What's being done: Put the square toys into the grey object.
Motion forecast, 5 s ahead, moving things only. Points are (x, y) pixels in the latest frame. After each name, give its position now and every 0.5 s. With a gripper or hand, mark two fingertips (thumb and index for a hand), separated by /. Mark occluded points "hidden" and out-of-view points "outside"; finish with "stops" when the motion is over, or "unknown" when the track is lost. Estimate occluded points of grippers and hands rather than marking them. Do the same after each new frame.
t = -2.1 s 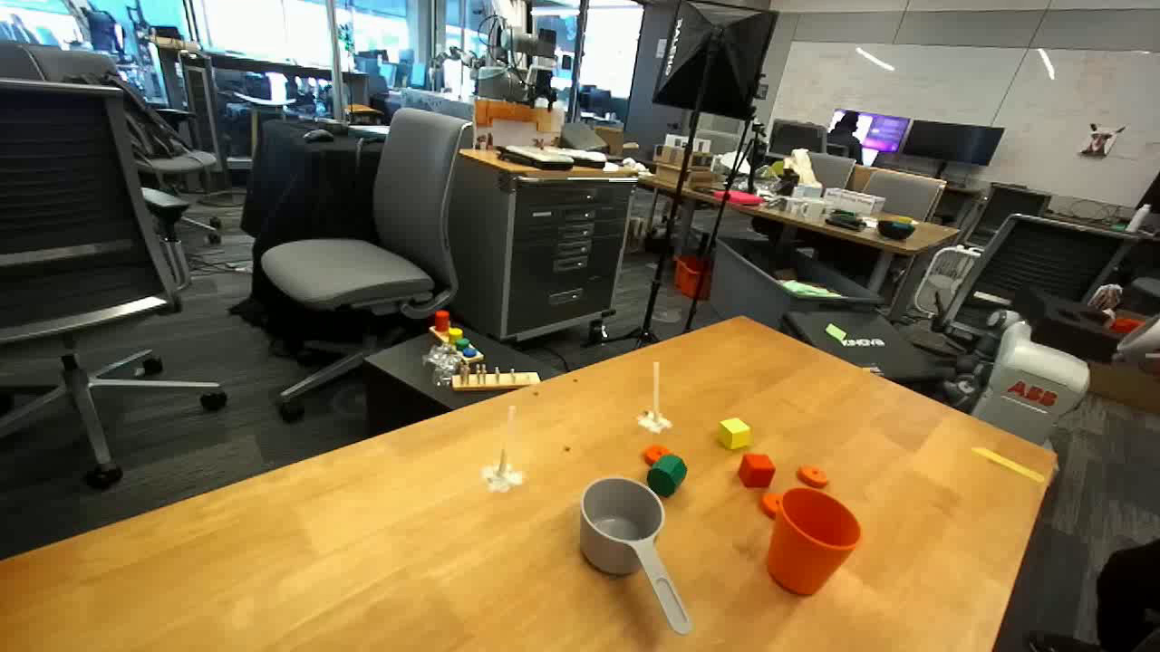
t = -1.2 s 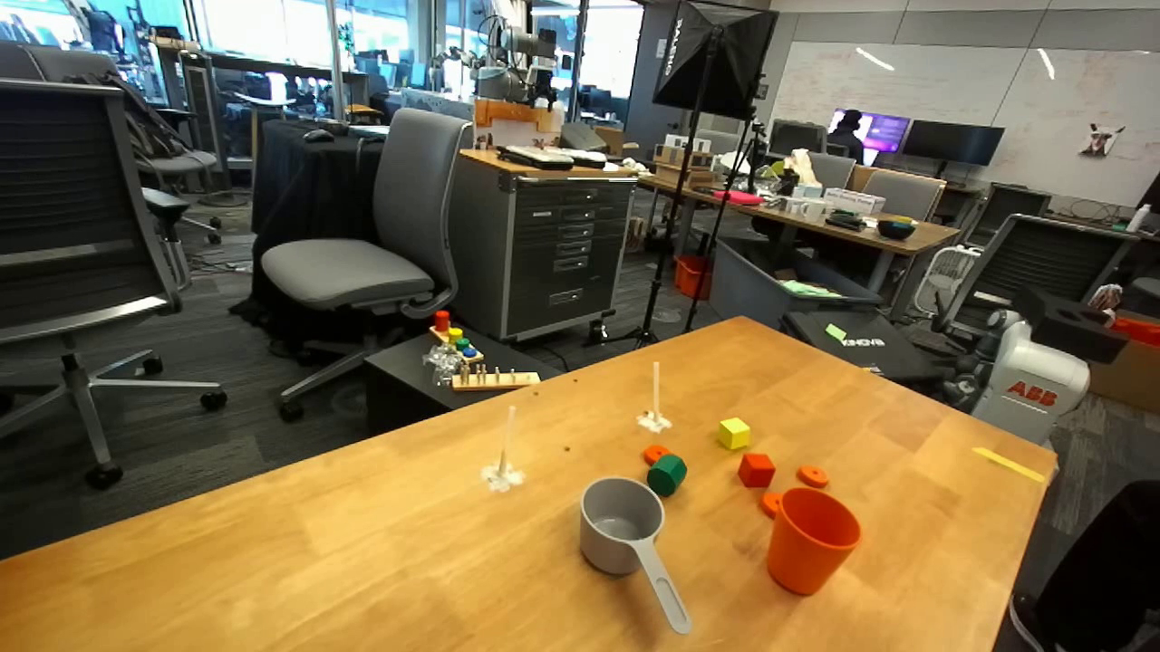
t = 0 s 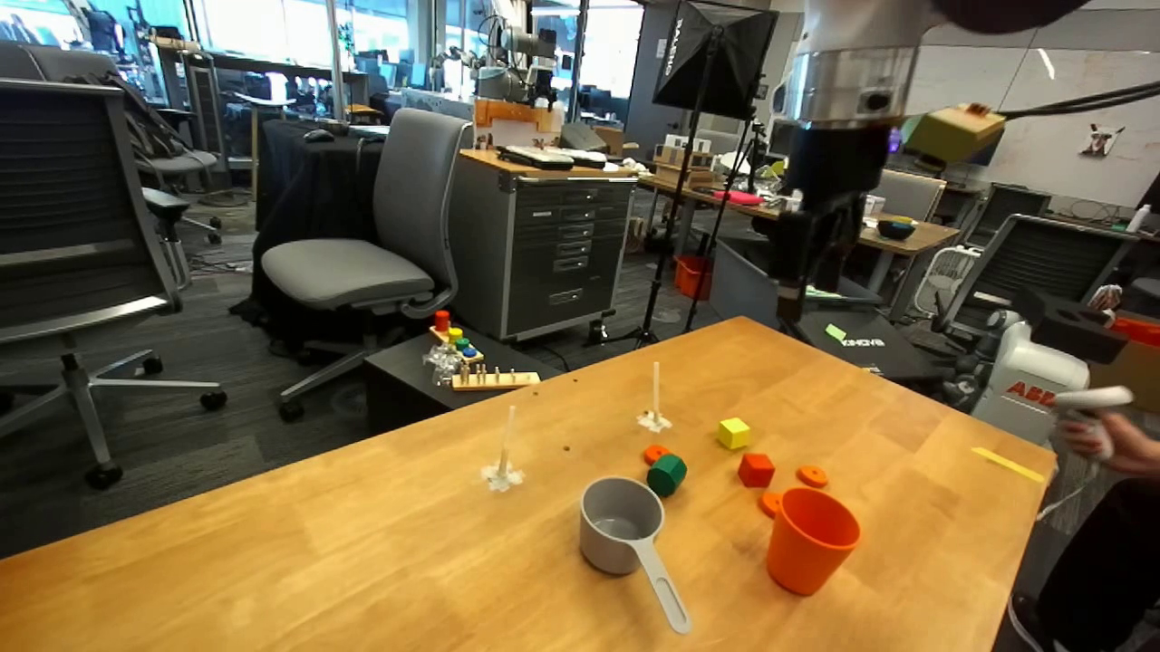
green block: (667, 475) (667, 475) (667, 475) (667, 475) (667, 475) (667, 473) (632, 411) (595, 345) (604, 397) (624, 467) (629, 522)
operator's hand: (1089, 413)/(1058, 426) (1100, 442)/(1062, 445) (1110, 471)/(1065, 464) (1119, 499)/(1067, 484) (1107, 516)/(1066, 516) (1116, 513)/(1064, 499) (1136, 460)/(1099, 454) (1157, 404)/(1137, 407) outside outside (1151, 412)/(1118, 407)
gripper: (824, 292)/(789, 319) (784, 303)/(747, 330) (753, 382)/(718, 410) (713, 423)/(678, 455) (701, 459)/(665, 494) (690, 473)/(667, 497) (664, 450)/(648, 465) (606, 357)/(585, 366) (617, 415)/(594, 423) (645, 468)/(624, 480) (667, 451)/(626, 471)

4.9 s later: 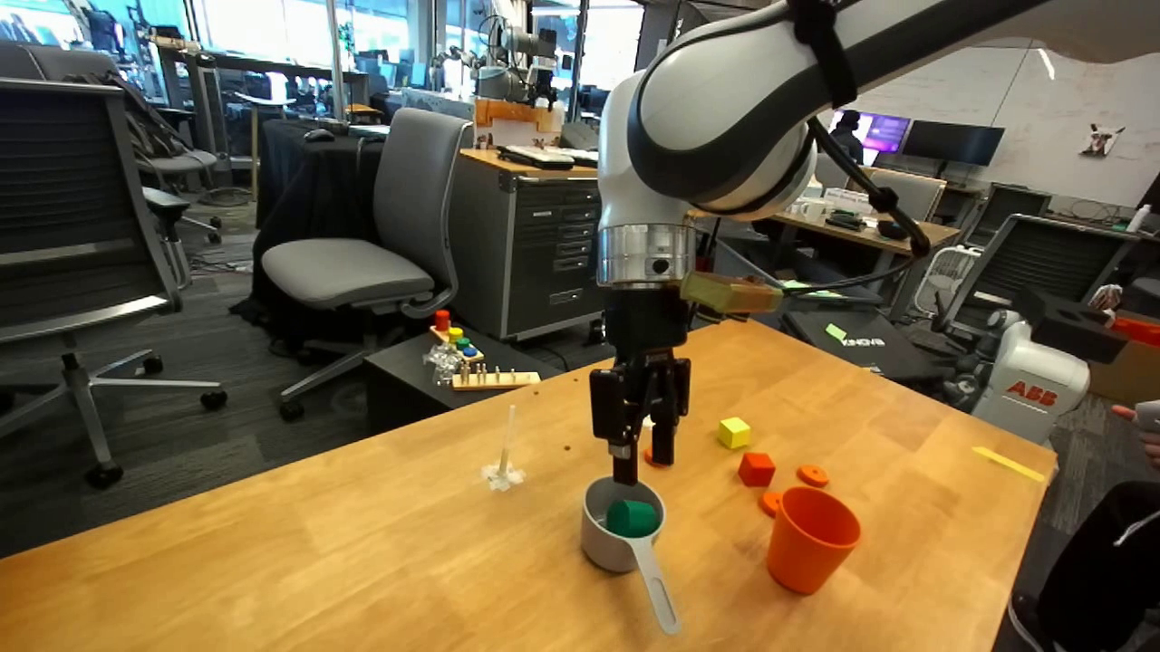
yellow cube: (734, 433) (734, 433) (734, 433) (734, 433) (734, 433) (734, 433) (734, 433) (731, 433) (727, 433) (710, 409) (676, 400)
operator's hand: (1149, 415)/(1113, 409) (1156, 405)/(1133, 401) (1148, 406)/(1125, 399) (1133, 411)/(1103, 401) (1119, 417)/(1081, 402) (1110, 440)/(1070, 424) (1098, 470)/(1058, 468) (1109, 458)/(1069, 456) (1129, 430)/(1087, 423) (1148, 391)/(1111, 390) (1154, 390)/(1119, 387)
gripper: (660, 465)/(626, 484) (701, 384)/(656, 395) (792, 341)/(752, 354) (793, 341)/(756, 357) (788, 352)/(751, 367) (788, 382)/(753, 396) (769, 411)/(736, 426) (747, 434)/(717, 448) (726, 431)/(711, 437) (714, 413)/(699, 416) (670, 388)/(655, 389)

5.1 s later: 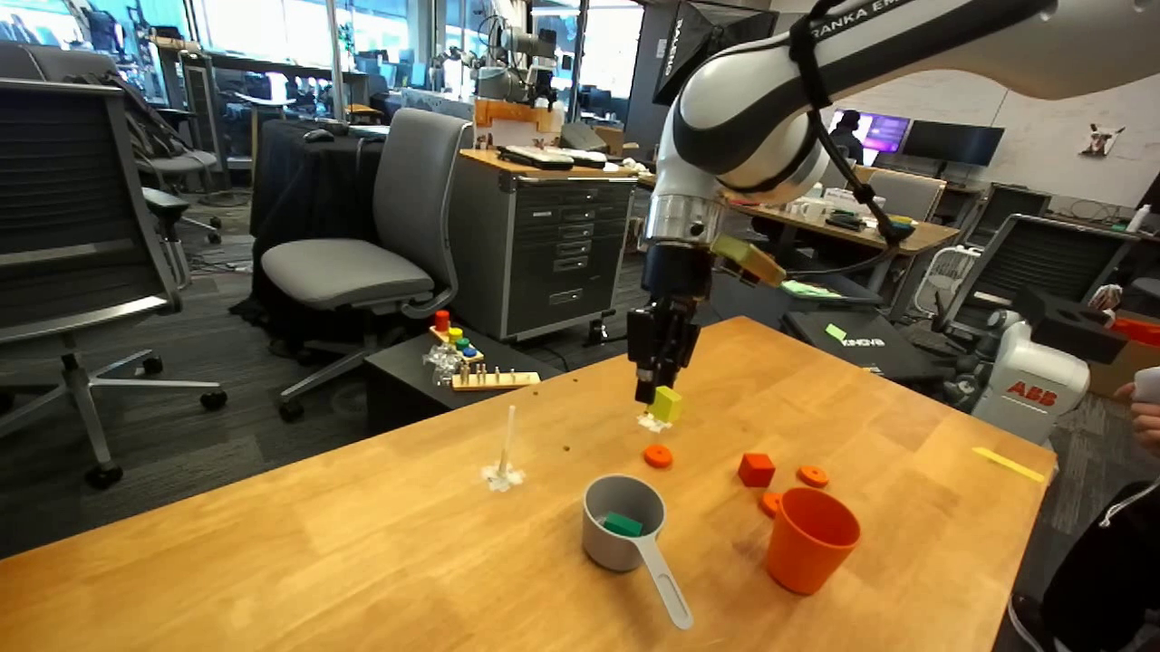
yellow cube: (665, 404) (648, 475) (636, 505) stops
operator's hand: (1153, 400)/(1116, 393) (1144, 407)/(1105, 394) (1155, 375)/(1120, 359) outside outside (1156, 377)/(1127, 369) outside outside outside outside (1158, 402)/(1140, 400)
gripper: (660, 402)/(645, 402) (643, 471)/(627, 476) (650, 478)/(618, 490) (719, 385)/(684, 387) (750, 378)/(707, 365) (755, 411)/(709, 392) (752, 424)/(700, 403) (777, 405)/(719, 380) (819, 463)/(753, 441) (825, 483)/(759, 467) (818, 467)/(756, 460)

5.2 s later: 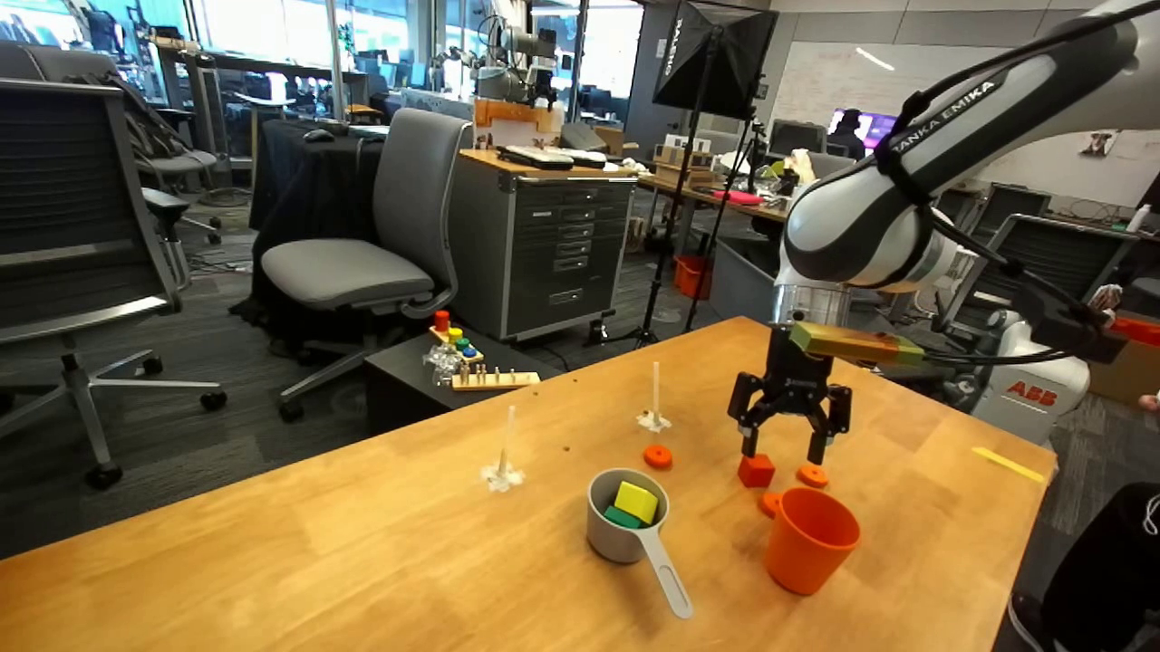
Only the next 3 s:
red cube: (756, 471) (756, 471) (752, 463) (747, 451) (711, 453) (661, 462) (610, 471)
operator's hand: (1158, 402)/(1140, 400) (1158, 424)/(1135, 422) (1156, 407)/(1128, 402) (1154, 371)/(1121, 361) (1148, 360)/(1108, 351) (1141, 362)/(1094, 356) (1134, 364)/(1079, 362)
gripper: (812, 464)/(750, 458) (802, 469)/(743, 465) (785, 486)/(748, 485) (769, 475)/(747, 475) (706, 431)/(684, 426) (656, 441)/(633, 429) (635, 464)/(608, 447)

